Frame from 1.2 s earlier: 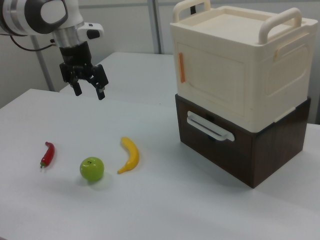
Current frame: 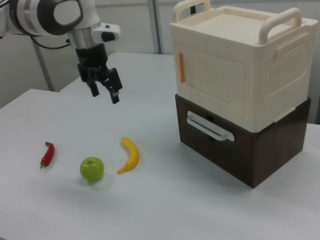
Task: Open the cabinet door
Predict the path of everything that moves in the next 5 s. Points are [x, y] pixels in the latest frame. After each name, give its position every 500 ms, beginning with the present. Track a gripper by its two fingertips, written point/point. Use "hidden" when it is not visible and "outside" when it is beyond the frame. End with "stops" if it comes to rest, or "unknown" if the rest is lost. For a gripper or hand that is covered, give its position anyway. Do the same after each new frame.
cream cabinet door with copper handle: [210, 79] [210, 79] [210, 79] [210, 79] [210, 79] [210, 79] [210, 79] [210, 80] [208, 81] [206, 82] [204, 83]
gripper: [115, 102]/[97, 96] [143, 90]/[125, 83] [170, 86]/[152, 79] [181, 75]/[164, 68] [189, 71]/[174, 66] [189, 74]/[180, 72] [185, 73]/[181, 72] [184, 73]/[181, 72] [179, 76]/[176, 75] [173, 81]/[167, 79] [165, 77]/[148, 71]

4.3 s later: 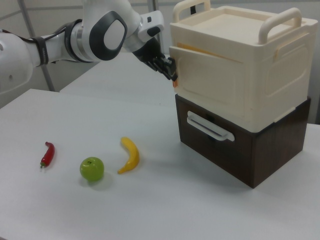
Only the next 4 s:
cream cabinet door with copper handle: [207, 82] [205, 83] [203, 84] [201, 85] [199, 89] [197, 94] [196, 98] [198, 104] [202, 108]
gripper: [176, 78]/[172, 77] [169, 81]/[155, 77] [162, 63]/[143, 57] [166, 39]/[147, 34] [175, 48]/[156, 42] [170, 64]/[150, 60] [167, 81]/[144, 78] [165, 89]/[140, 85] [139, 85]/[116, 80]

